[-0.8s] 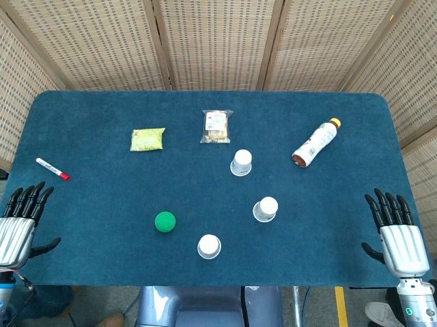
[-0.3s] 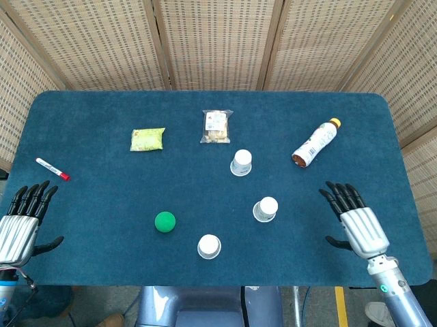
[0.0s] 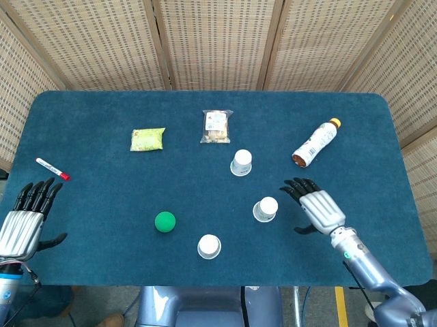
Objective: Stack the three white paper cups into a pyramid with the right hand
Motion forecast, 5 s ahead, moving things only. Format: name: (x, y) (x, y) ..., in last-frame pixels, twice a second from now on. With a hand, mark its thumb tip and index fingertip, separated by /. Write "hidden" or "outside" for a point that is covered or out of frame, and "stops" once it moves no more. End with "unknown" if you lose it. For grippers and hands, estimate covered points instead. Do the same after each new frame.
white paper cup: (266, 209) (266, 209) (263, 214) (253, 236) (239, 249) (233, 249) stops
right robot hand: (295, 230)/(280, 189) (271, 223)/(257, 191) (267, 223)/(258, 200) (258, 243)/(247, 223) (245, 256)/(230, 236) (245, 260)/(220, 233) (251, 232)/(223, 194) (249, 186)/(233, 146) (244, 176)/(234, 142) (247, 172)/(241, 144) (244, 171)/(242, 148)

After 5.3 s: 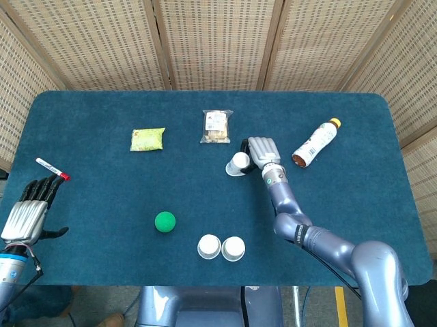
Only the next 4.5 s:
white paper cup: (238, 164) (231, 174) (232, 209) (236, 235) (234, 244) (228, 245) (224, 244) stops
left robot hand: (68, 228)/(63, 179) (71, 232)/(68, 181) (71, 234)/(69, 182) (70, 235)/(67, 182) (68, 235)/(64, 182) (68, 234)/(63, 181) (68, 234)/(63, 181) (67, 234)/(63, 181) (66, 234)/(60, 181) (63, 238)/(56, 185)
right robot hand: (242, 171)/(242, 151) (236, 180)/(235, 157) (240, 217)/(234, 193) (245, 243)/(237, 219) (242, 252)/(233, 228) (236, 252)/(226, 229) (232, 252)/(219, 226) (234, 251)/(210, 211) (263, 238)/(239, 196) (343, 212)/(327, 168)

